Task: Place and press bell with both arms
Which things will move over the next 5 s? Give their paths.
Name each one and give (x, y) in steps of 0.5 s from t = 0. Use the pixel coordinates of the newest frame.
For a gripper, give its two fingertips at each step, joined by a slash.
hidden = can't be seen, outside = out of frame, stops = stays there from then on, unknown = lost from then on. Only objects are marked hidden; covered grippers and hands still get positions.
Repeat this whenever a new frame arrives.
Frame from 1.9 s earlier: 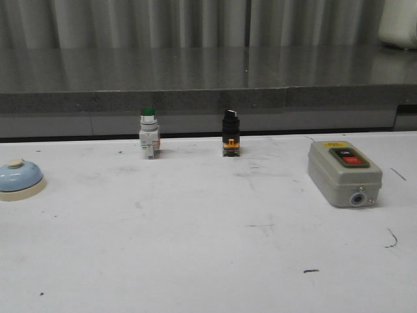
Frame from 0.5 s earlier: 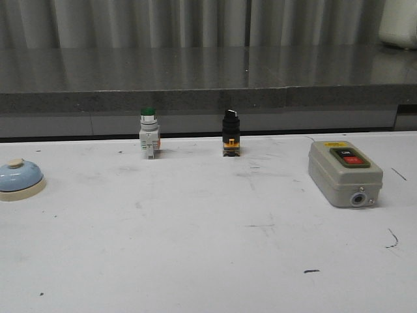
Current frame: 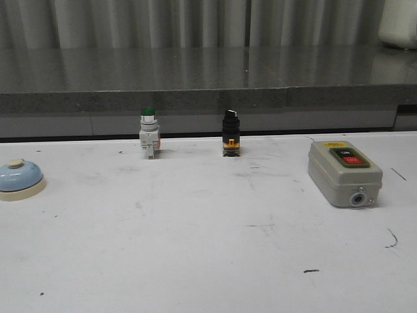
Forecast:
blue and cream call bell: (19, 181) (19, 181) (19, 181) (19, 181) (19, 181) (19, 181) (16, 181) (9, 179) (54, 160) (155, 169) (173, 189)
robot's left gripper: outside outside outside outside outside outside/(9, 128) outside/(38, 187) (0, 189)/(33, 192) (46, 167)/(78, 173) (147, 172)/(177, 186) (167, 196)/(197, 212)

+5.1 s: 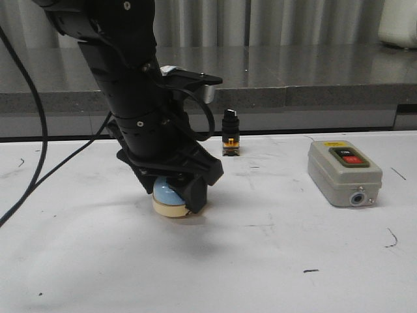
blue and cream call bell: (177, 194) (181, 192) (181, 203) stops
robot's left gripper: (168, 196)/(198, 212) (173, 198)/(203, 213) (169, 206)/(206, 225) (146, 127)/(189, 140) (2, 56)/(49, 60) outside stops
robot's right gripper: outside outside outside outside outside outside outside (326, 5)/(326, 5) (188, 92)/(188, 92) (174, 179)/(174, 179) (181, 79)/(181, 79)

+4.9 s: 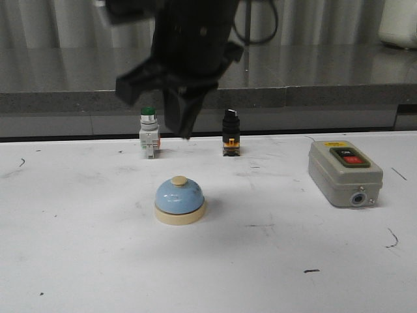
robot's right gripper: (174, 125)/(174, 125) (289, 32)/(289, 32) outside outside stops

